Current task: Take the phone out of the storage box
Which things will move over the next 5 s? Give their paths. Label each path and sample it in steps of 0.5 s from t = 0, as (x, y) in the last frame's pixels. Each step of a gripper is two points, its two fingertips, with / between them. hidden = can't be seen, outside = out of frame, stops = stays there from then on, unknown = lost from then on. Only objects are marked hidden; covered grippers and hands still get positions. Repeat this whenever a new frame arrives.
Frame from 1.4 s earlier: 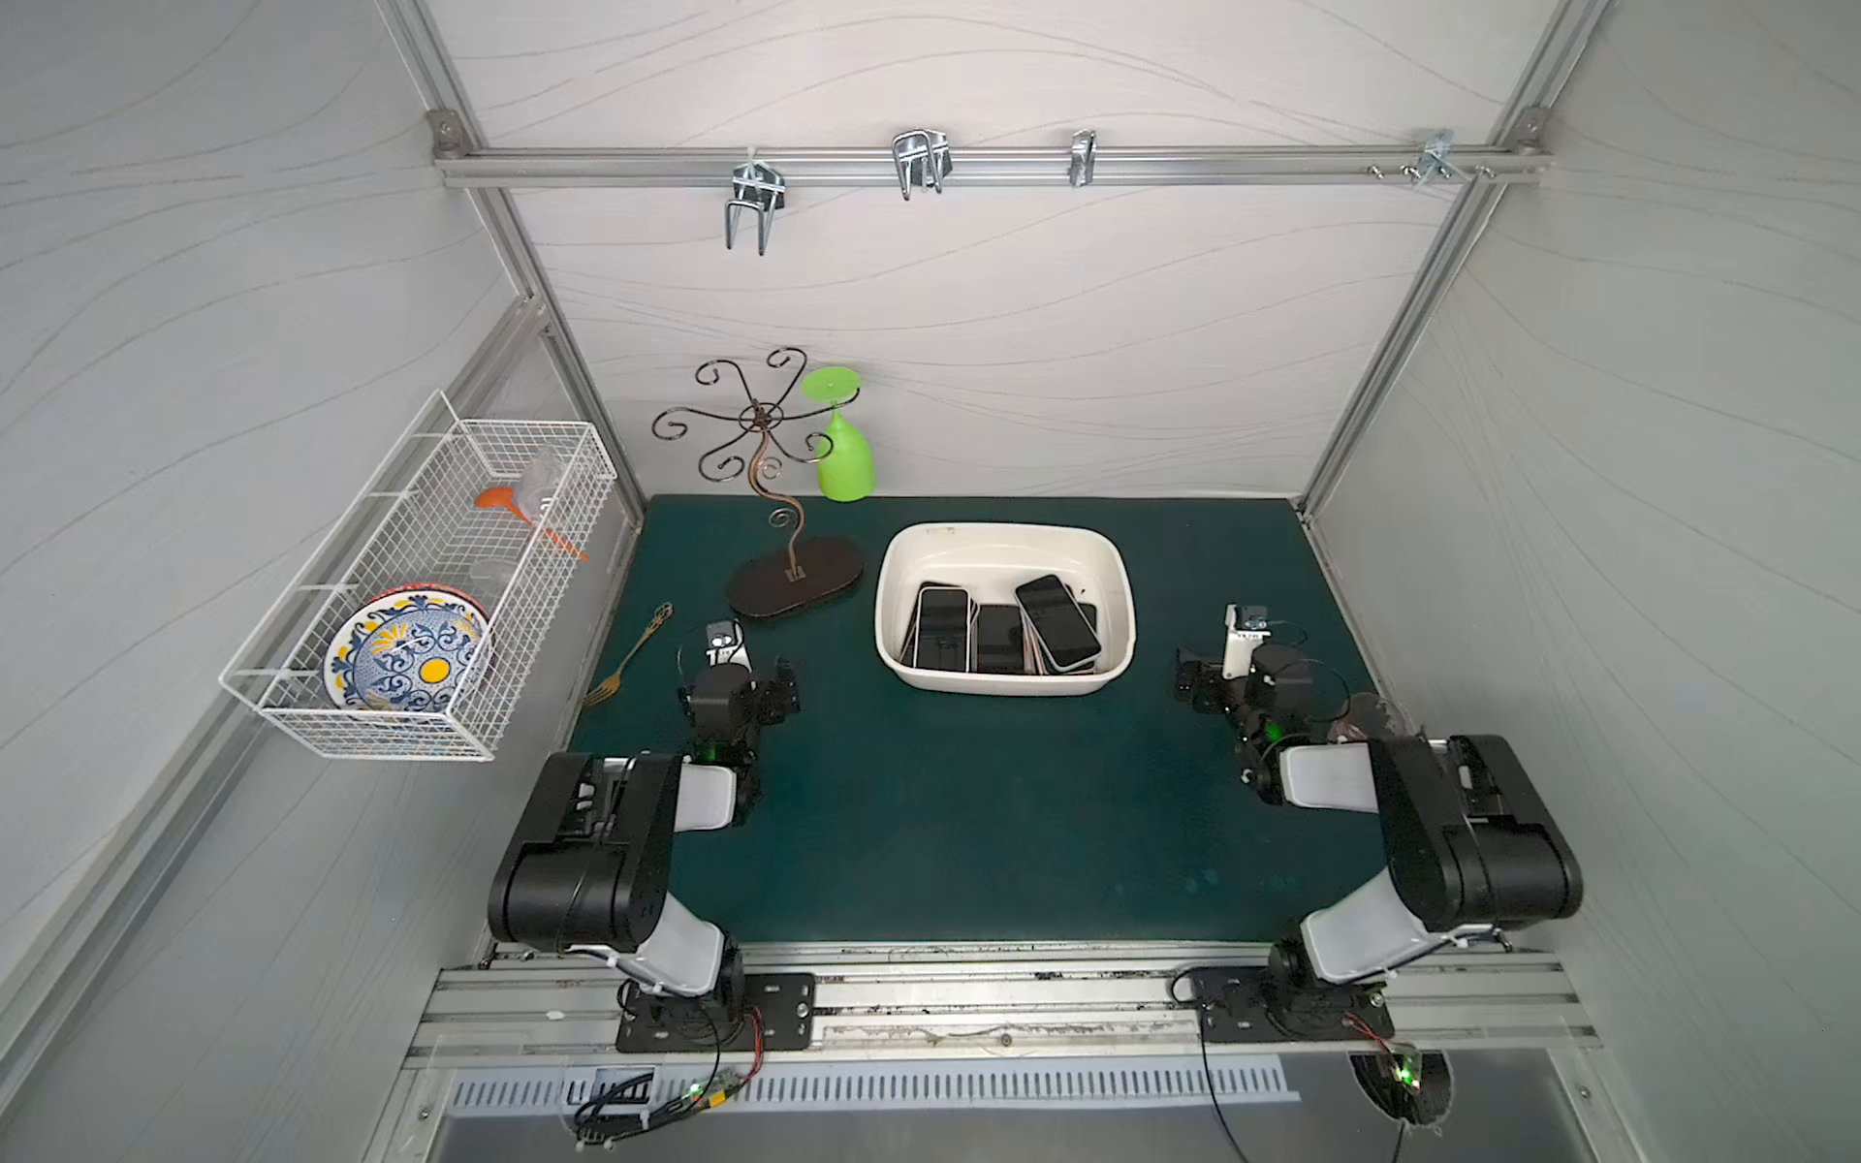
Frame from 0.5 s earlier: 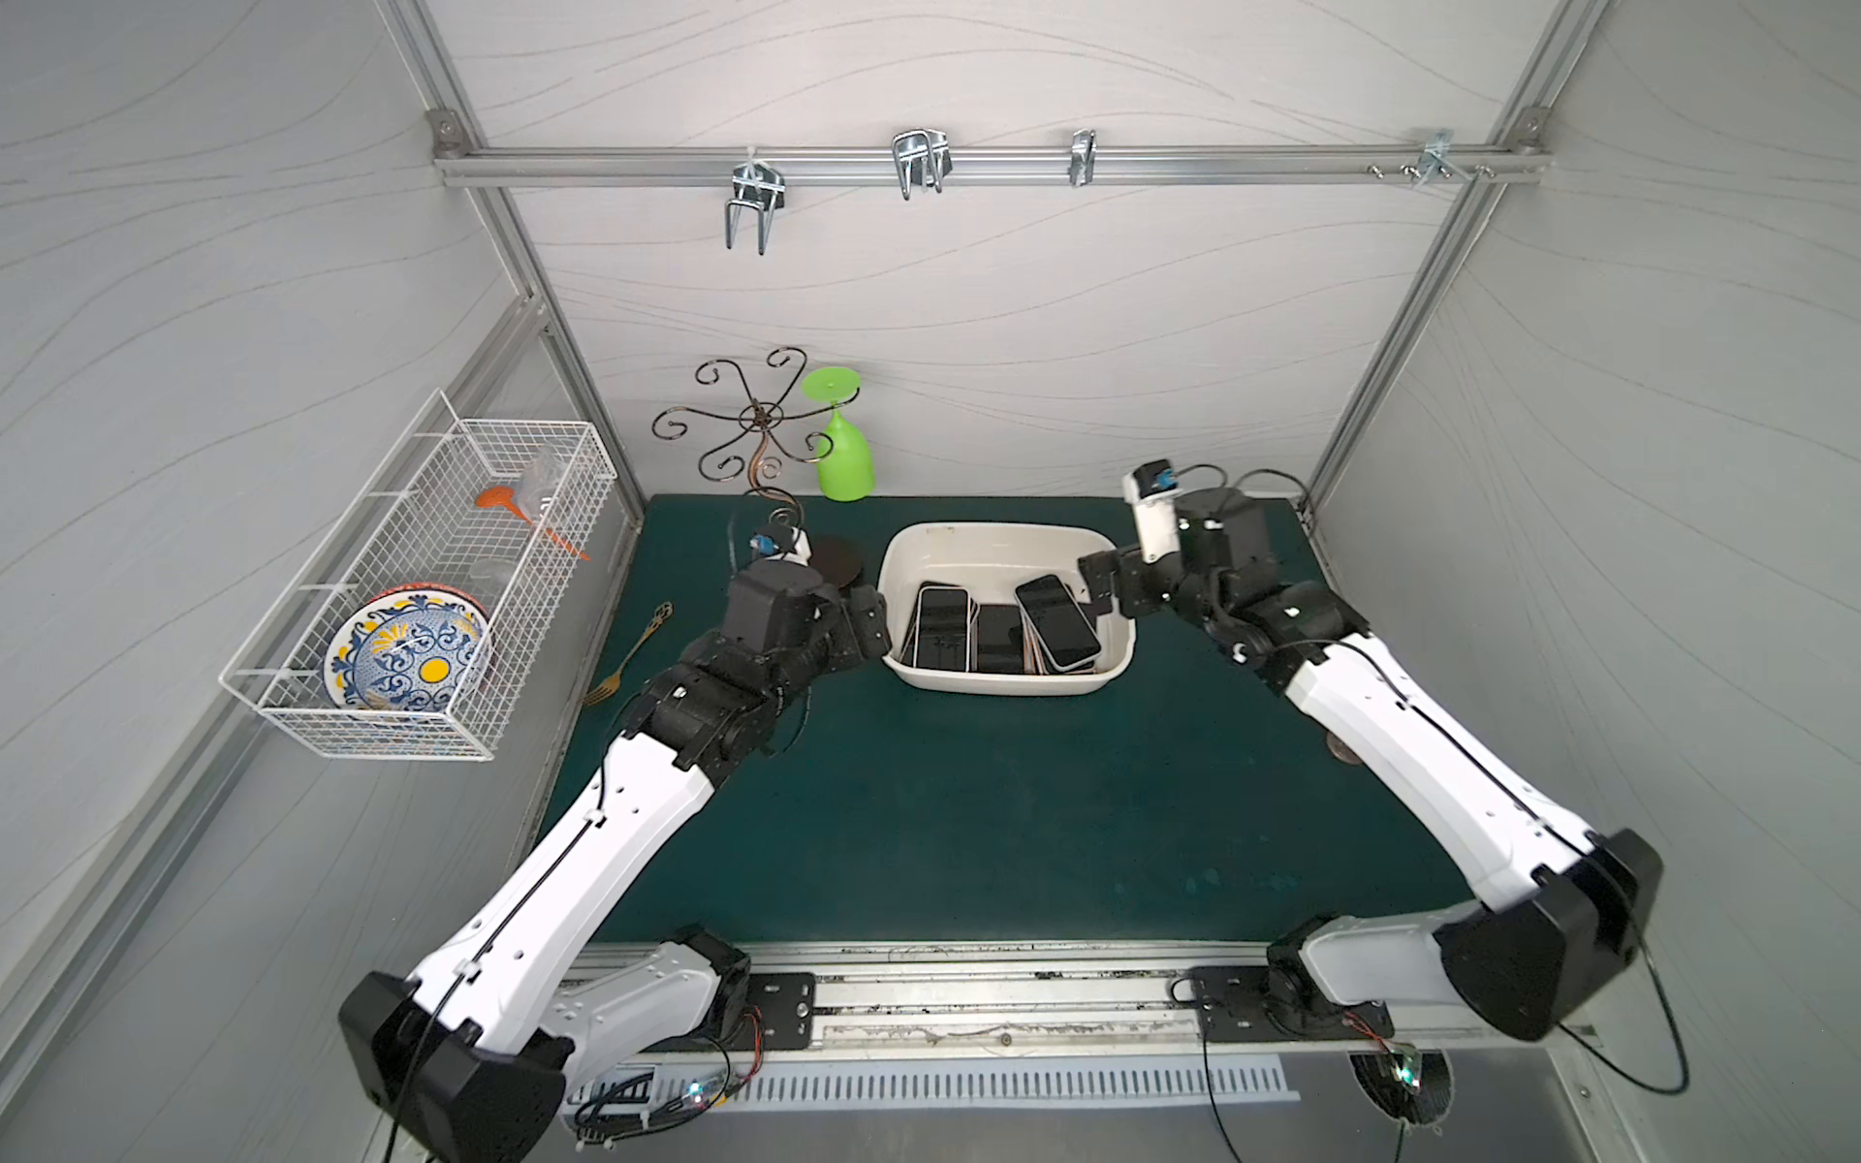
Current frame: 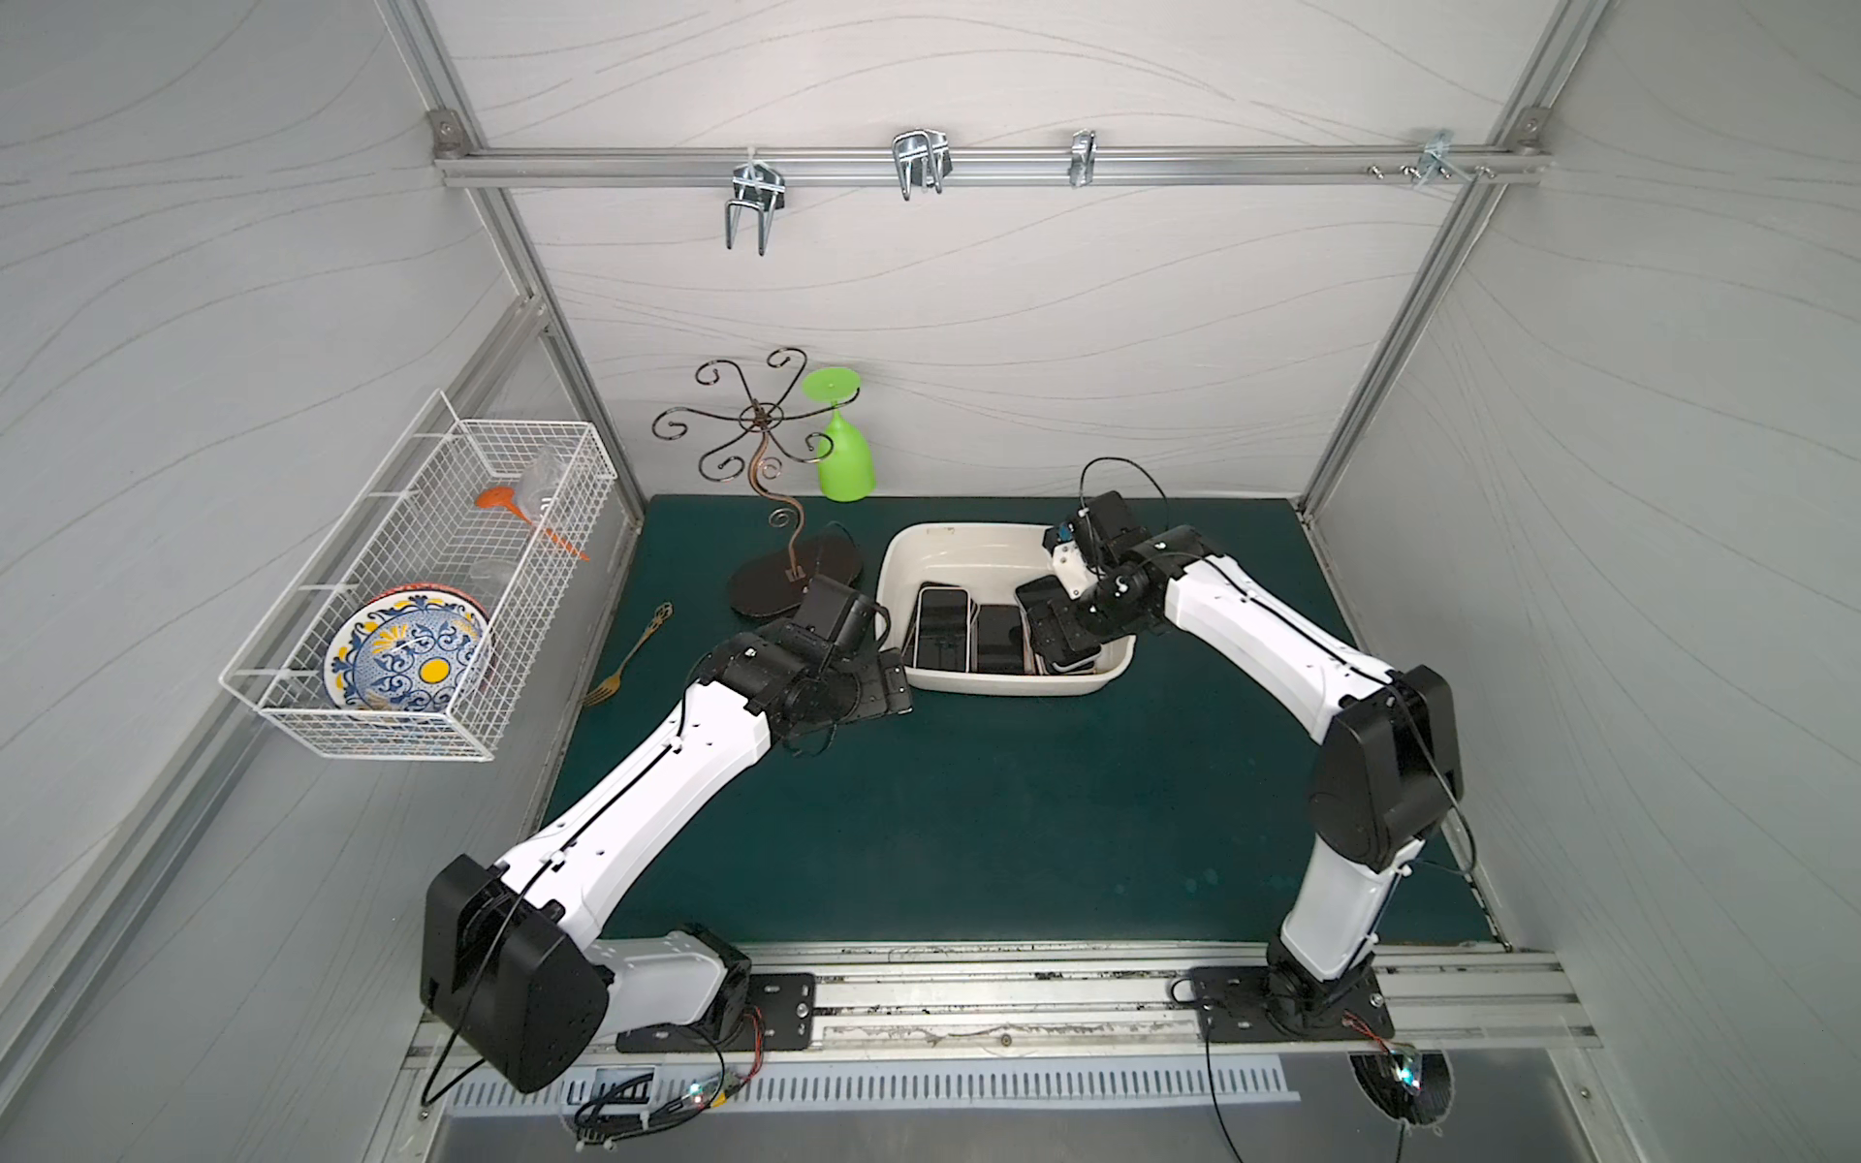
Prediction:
black phone in pale case: (1058, 622) (1058, 622) (1058, 622) (1061, 619) (1072, 605) (1074, 604) (1067, 616) (1093, 573) (1085, 625) (1075, 640) (1066, 652)
left gripper: (910, 707)/(901, 657) (912, 705)/(902, 657) (914, 704)/(903, 657) (920, 698)/(908, 652) (937, 673)/(926, 628) (948, 658)/(936, 613) (948, 660)/(936, 613) (992, 596)/(963, 564) (1038, 581)/(1006, 550) (1048, 591)/(1018, 564) (1047, 602)/(1035, 590)
right gripper: (1047, 651)/(1027, 605) (1045, 644)/(1027, 601) (1043, 637)/(1027, 596) (1043, 628)/(1029, 591) (1053, 612)/(1042, 581) (1054, 610)/(1044, 583) (1047, 622)/(1035, 593) (1073, 581)/(1061, 555) (1064, 634)/(1056, 605) (1057, 641)/(1048, 614) (1058, 650)/(1051, 616)

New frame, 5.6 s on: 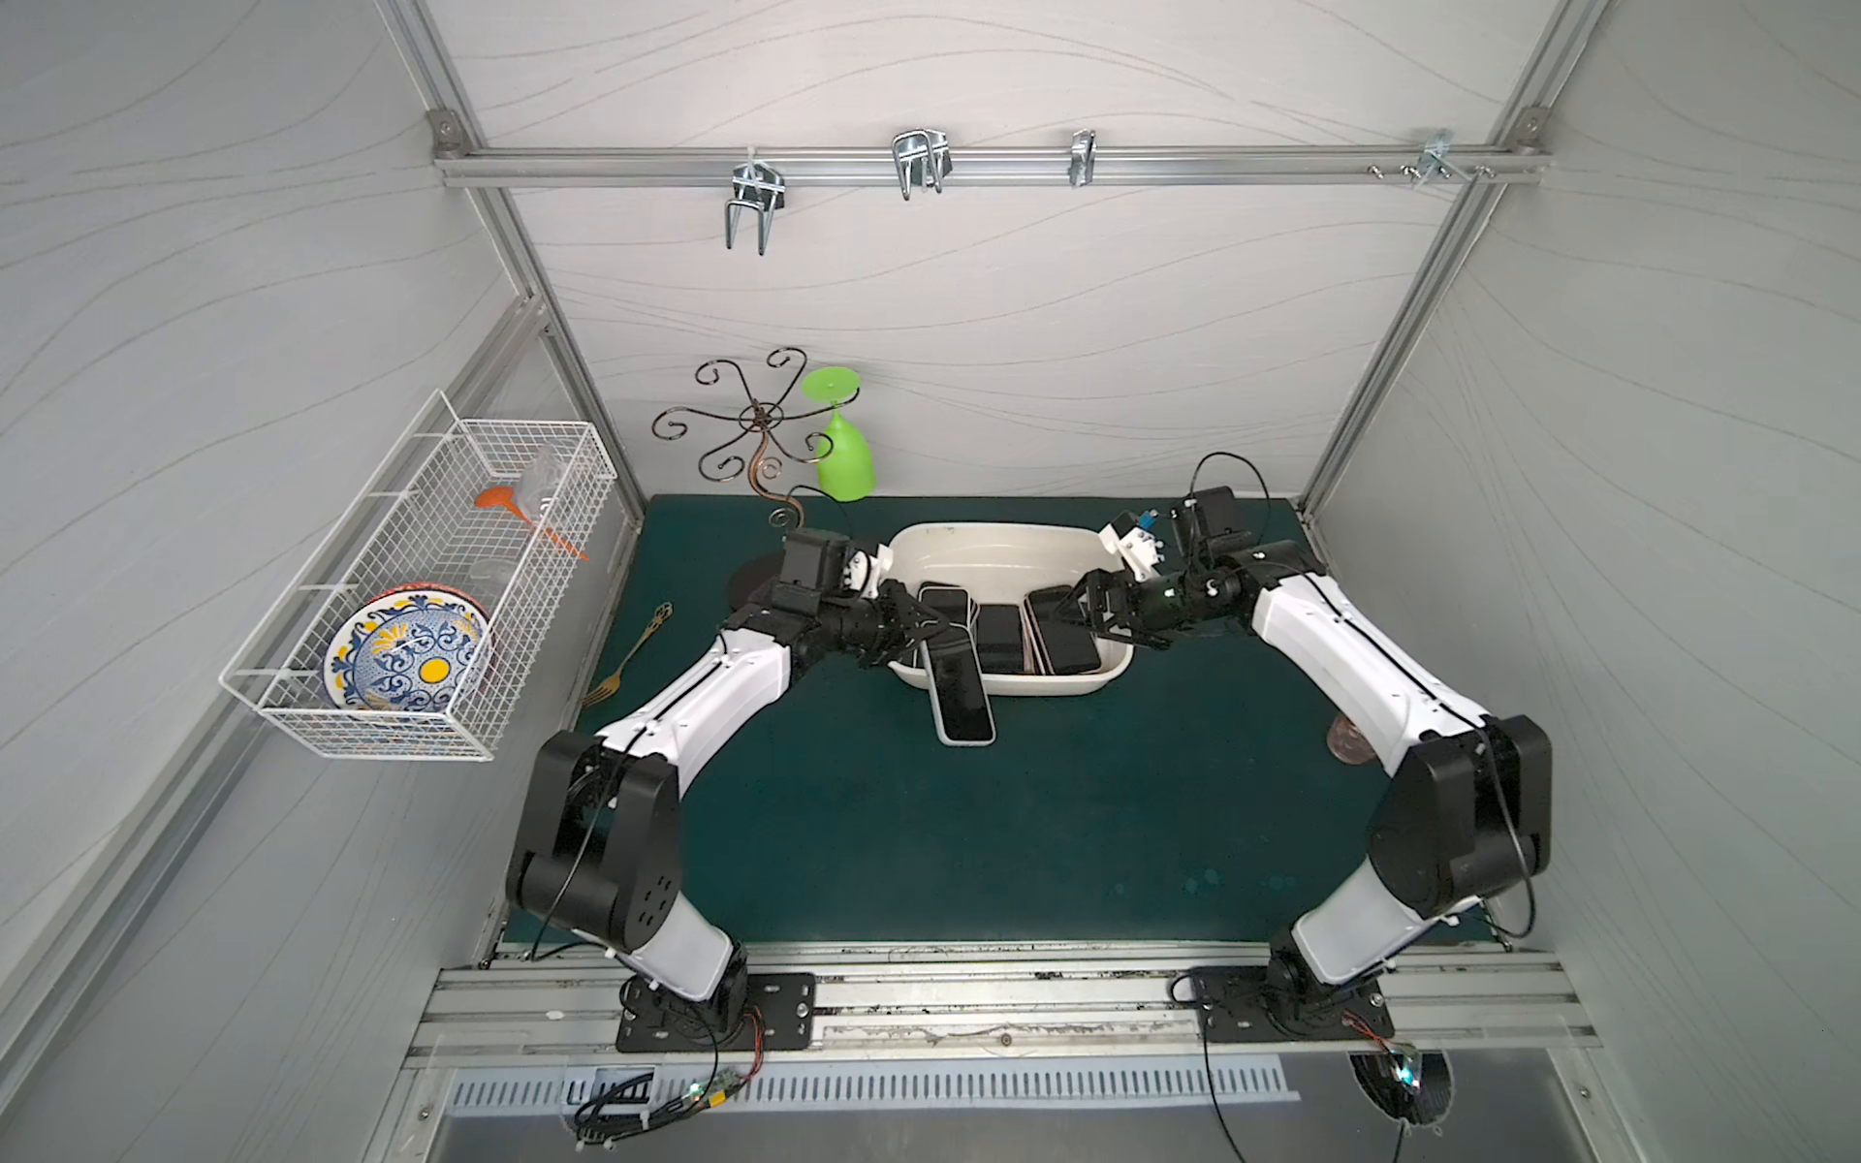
black phone in pale case: (957, 683) (917, 783) (925, 802) stops
black phone in pink case: (1061, 631) (1061, 631) (1061, 631) (1061, 631) (1061, 631) (1073, 610) (1085, 593) (1068, 640) (1058, 643) (1050, 654) (1019, 724)
left gripper: (948, 628)/(945, 619) (911, 723)/(908, 714) (913, 747)/(910, 739) (919, 741)/(910, 707) (893, 727)/(878, 692) (922, 648)/(896, 616) (965, 570)/(928, 541) (1043, 581)/(1008, 551) (1048, 594)/(1022, 574) (1037, 607)/(1029, 598) (1010, 672)/(1005, 662)
right gripper: (1088, 625)/(1073, 587) (1093, 635)/(1081, 595) (1076, 625)/(1064, 590) (1061, 634)/(1050, 599) (1050, 634)/(1038, 605) (1056, 616)/(1045, 589) (1064, 602)/(1053, 576) (1049, 640)/(1040, 616) (1045, 643)/(1036, 616) (1065, 638)/(1053, 605) (1091, 638)/(1088, 600)

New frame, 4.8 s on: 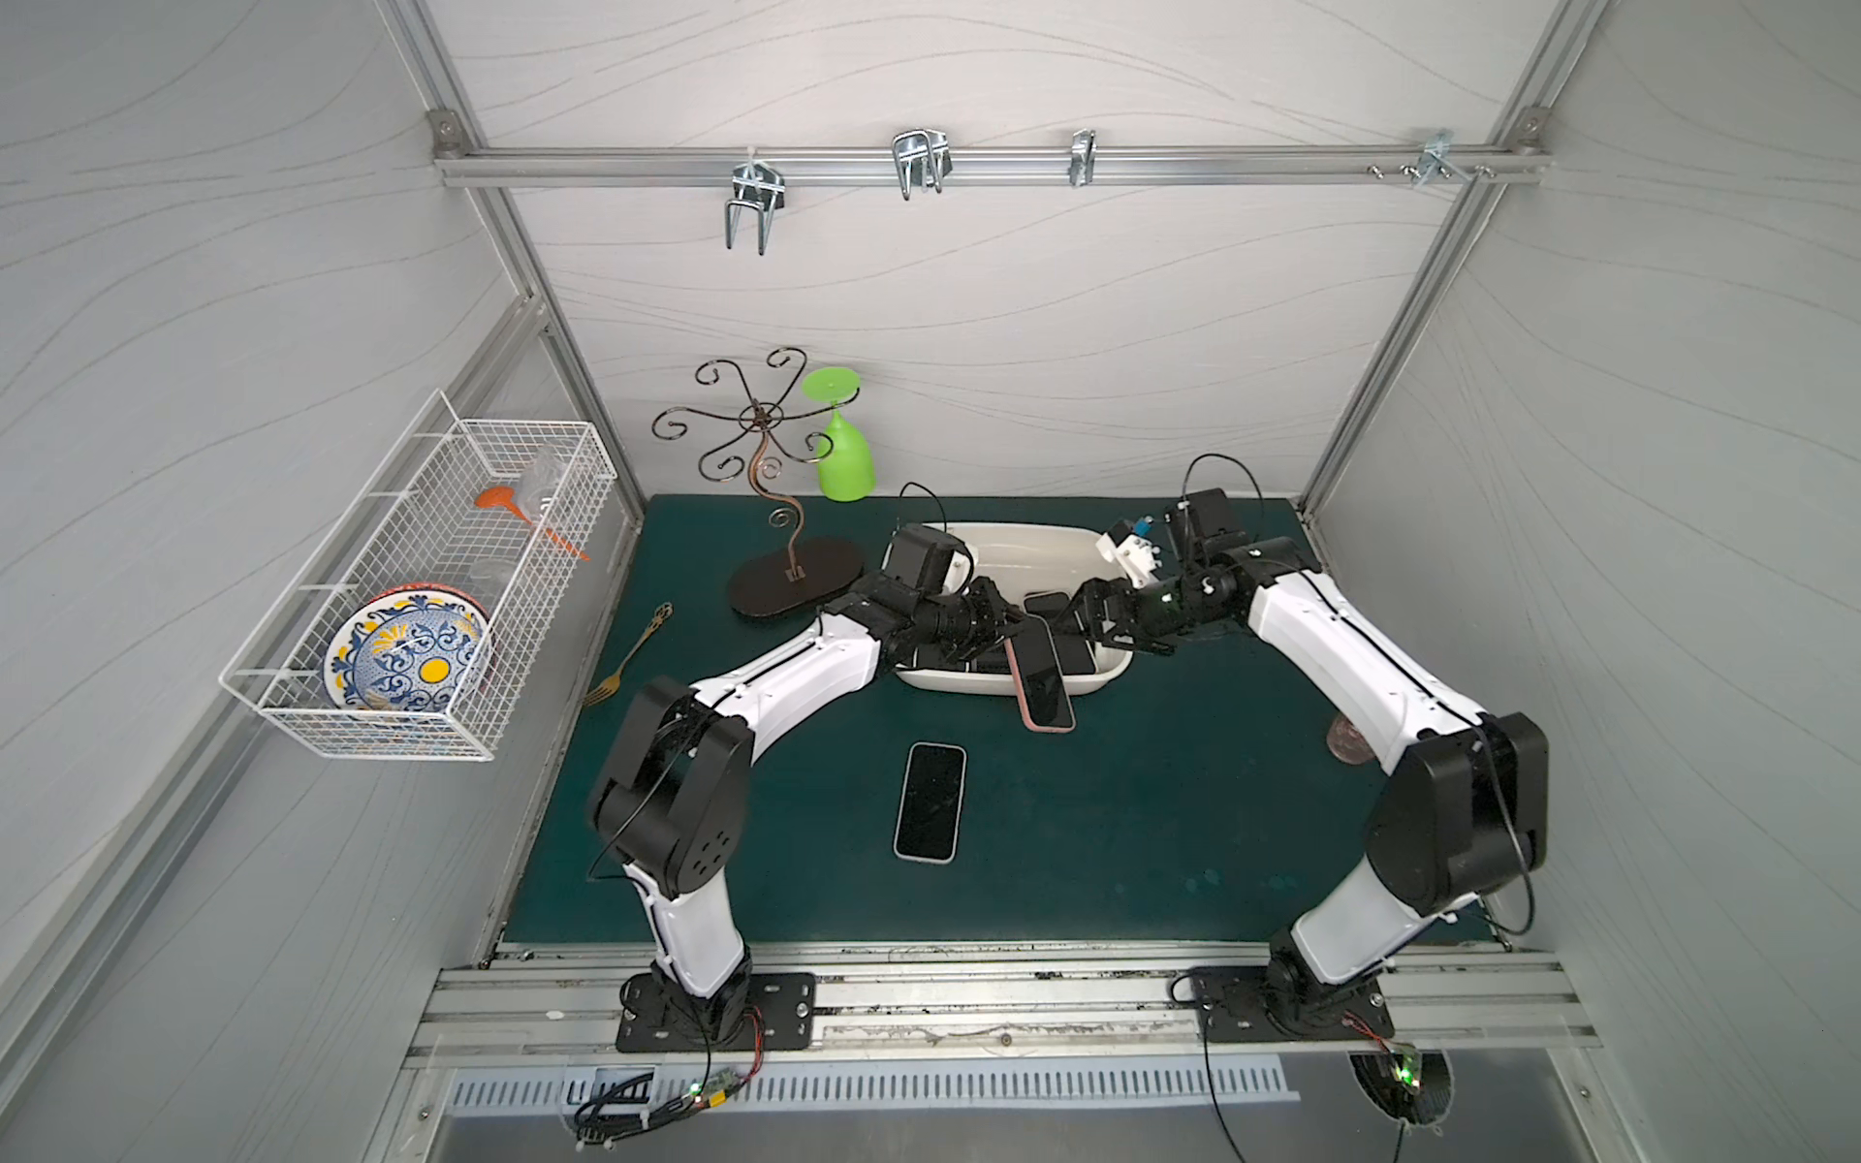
black phone in pink case: (1038, 672) (992, 802) (1011, 822) stops
left gripper: (1027, 622)/(1021, 613) (986, 747)/(983, 736) (1007, 767)/(1005, 755) (1012, 768)/(1004, 745) (998, 765)/(987, 732) (964, 771)/(954, 737) (925, 780)/(917, 747) (887, 788)/(881, 756) (905, 748)/(894, 716) (923, 707)/(908, 675) (963, 633)/(939, 601)
right gripper: (1088, 631)/(1076, 593) (1096, 648)/(1105, 611) (1096, 653)/(1105, 615) (1094, 657)/(1105, 621) (1089, 655)/(1098, 622) (1074, 653)/(1077, 620) (1058, 650)/(1053, 617) (1041, 648)/(1029, 613) (1045, 630)/(1035, 599) (1050, 613)/(1040, 584) (1051, 629)/(1040, 603)

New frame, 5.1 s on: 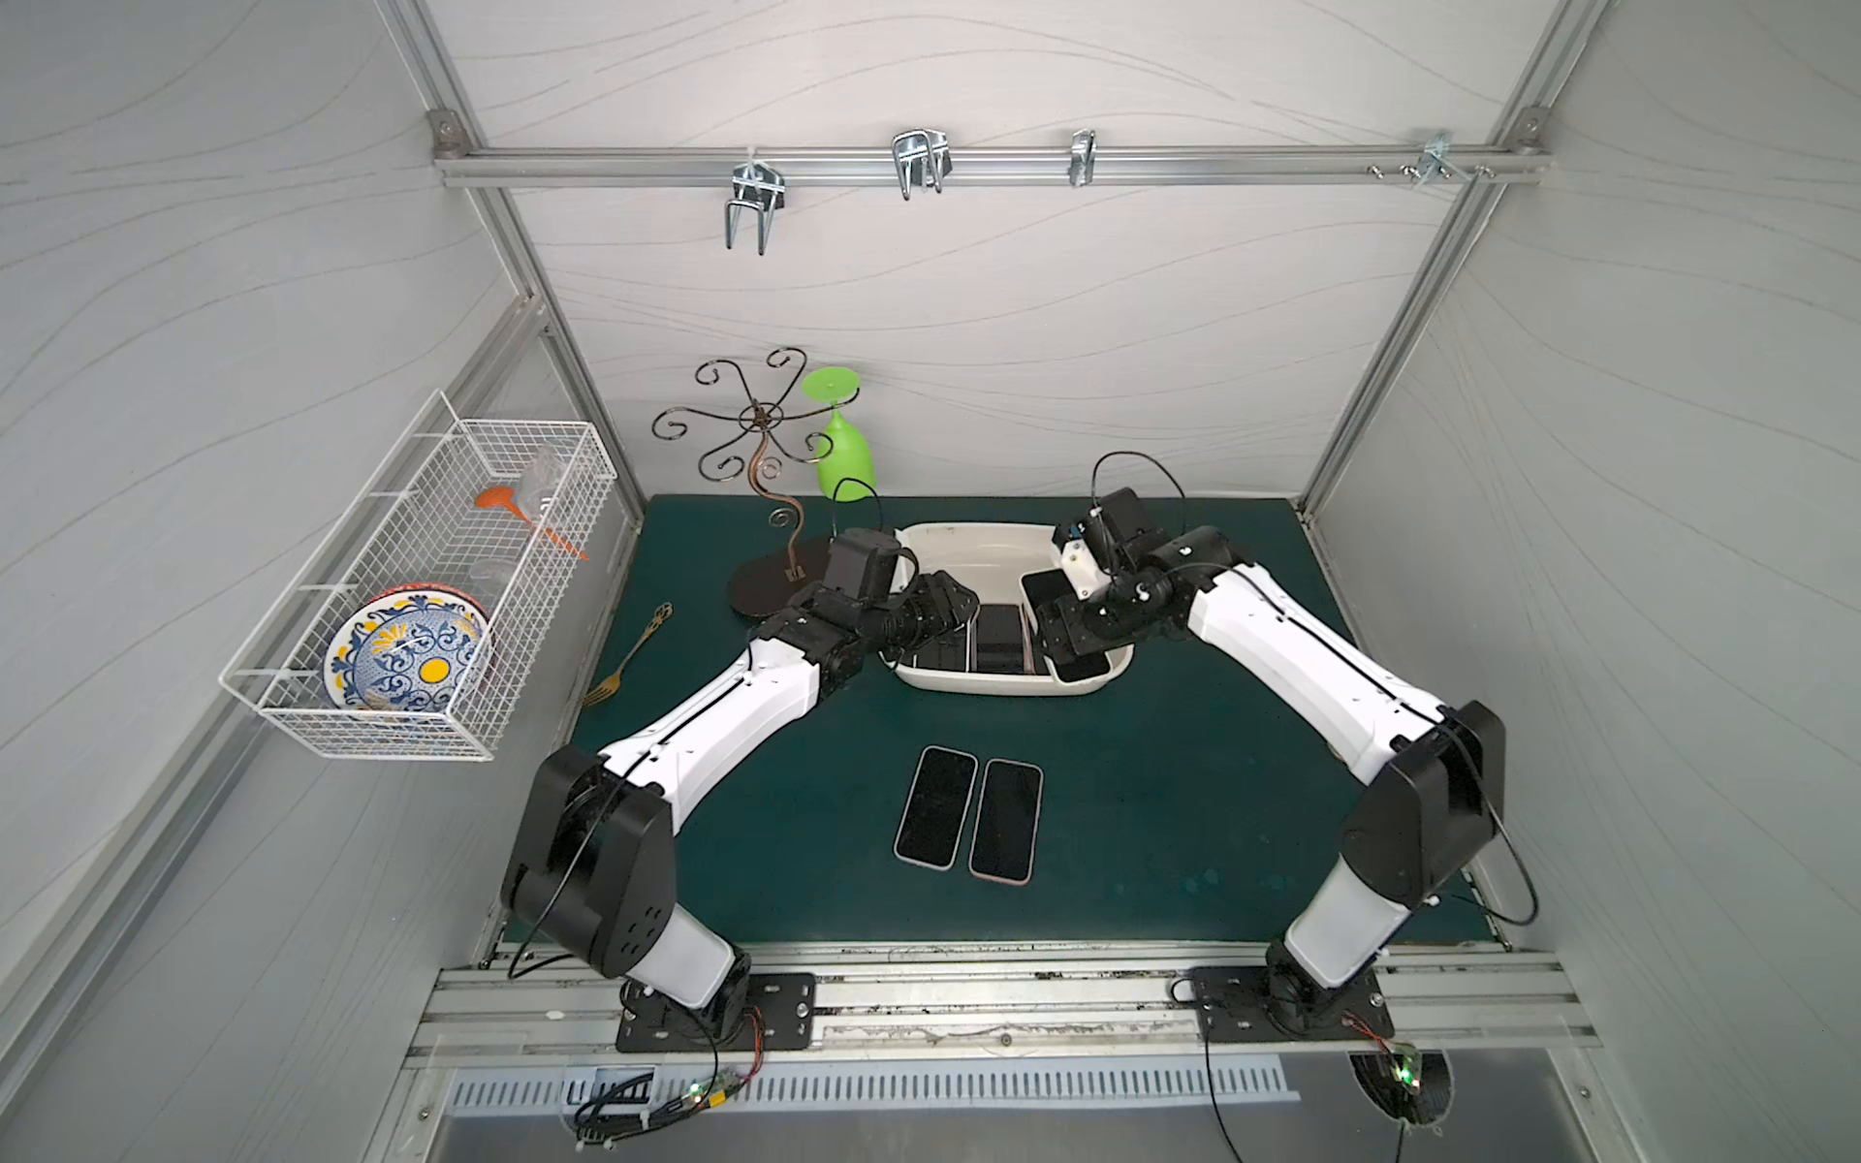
black phone in white case: (1064, 625) (1044, 654) (1029, 663) (1009, 677) (995, 688) (996, 695) (1003, 689) (1055, 719) (1088, 805) (1076, 834) (1058, 814)
left gripper: (977, 608)/(951, 576) (989, 613)/(963, 581) (986, 613)/(957, 584) (986, 630)/(961, 599) (982, 638)/(961, 608) (986, 641)/(968, 615) (1000, 629)/(979, 608) (951, 601)/(919, 580) (890, 648)/(857, 626) (872, 689)/(840, 665) (867, 695)/(835, 669)
right gripper: (1050, 643)/(1038, 616) (1029, 669)/(1021, 643) (1015, 677)/(1006, 651) (998, 684)/(989, 658) (993, 684)/(986, 663) (1005, 673)/(1000, 659) (1021, 654)/(1019, 643) (1081, 691)/(1081, 679) (1113, 779)/(1113, 767) (1097, 805)/(1097, 793) (1075, 785)/(1075, 774)

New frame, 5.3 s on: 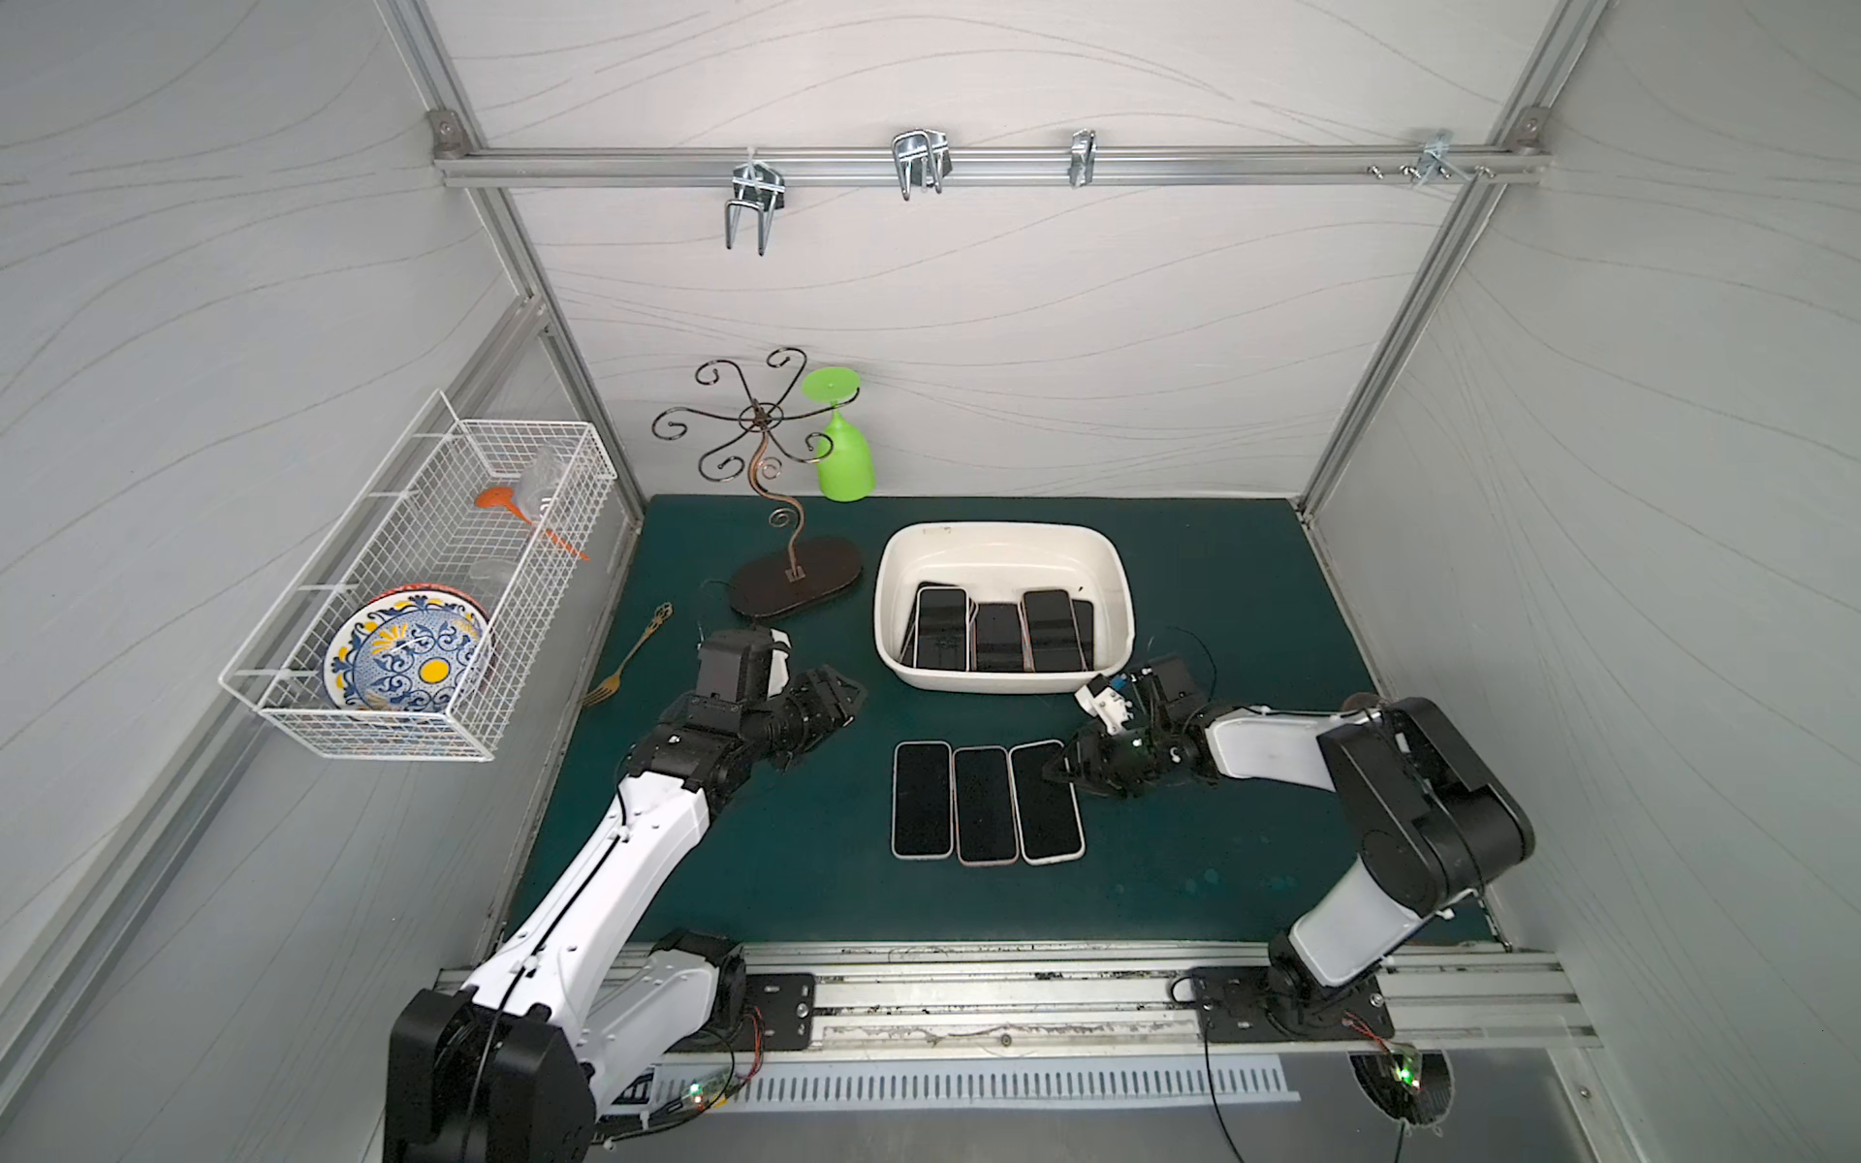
right gripper: (1061, 773)/(1061, 762) (1070, 762)/(1067, 730) (1085, 643)/(1082, 605) (1035, 619)/(1026, 582) (1021, 621)/(1012, 586) (1024, 627)/(1015, 593) stops

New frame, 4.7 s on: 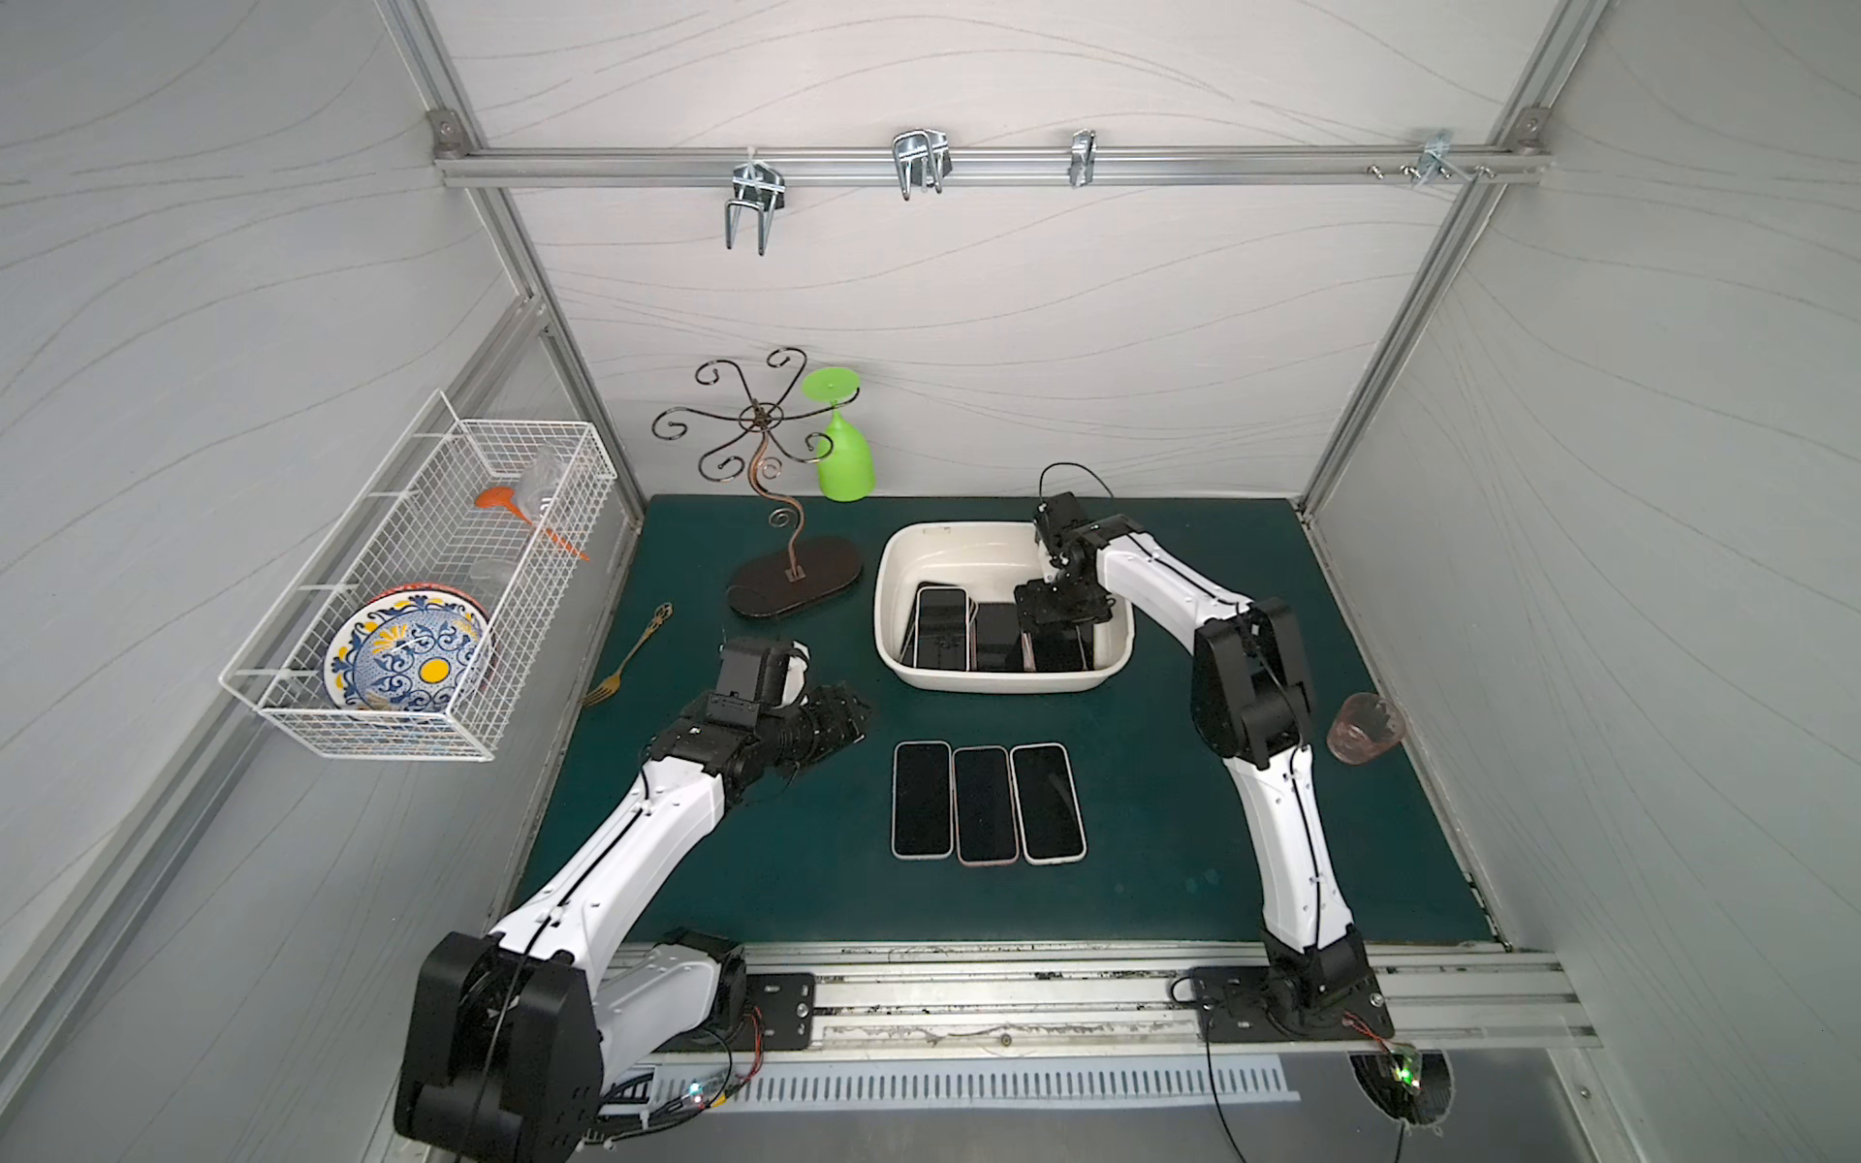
black phone in pink case: (1056, 631) (1061, 627) (1061, 616) (1046, 607) (1026, 624) (1013, 638) (944, 651) (860, 737) (839, 794) (852, 796) (861, 794)
left gripper: (869, 718)/(846, 689) (879, 713)/(857, 684) (954, 678)/(938, 647) (1006, 660)/(989, 630) (1020, 651)/(1002, 624) (1011, 648)/(1001, 632) (936, 662)/(930, 651) (855, 747)/(847, 737) (839, 800)/(830, 791) (852, 802)/(844, 793) (861, 802)/(852, 788)
right gripper: (1029, 625)/(1021, 593) (1036, 619)/(1027, 594) (1038, 599)/(1034, 575) (1021, 587)/(1018, 563) (1004, 601)/(1001, 578) (1000, 611)/(997, 583) (1011, 589)/(1029, 554) (1042, 595)/(1065, 556) (1052, 623)/(1073, 586) (1050, 630)/(1073, 594) (1058, 637)/(1079, 602)

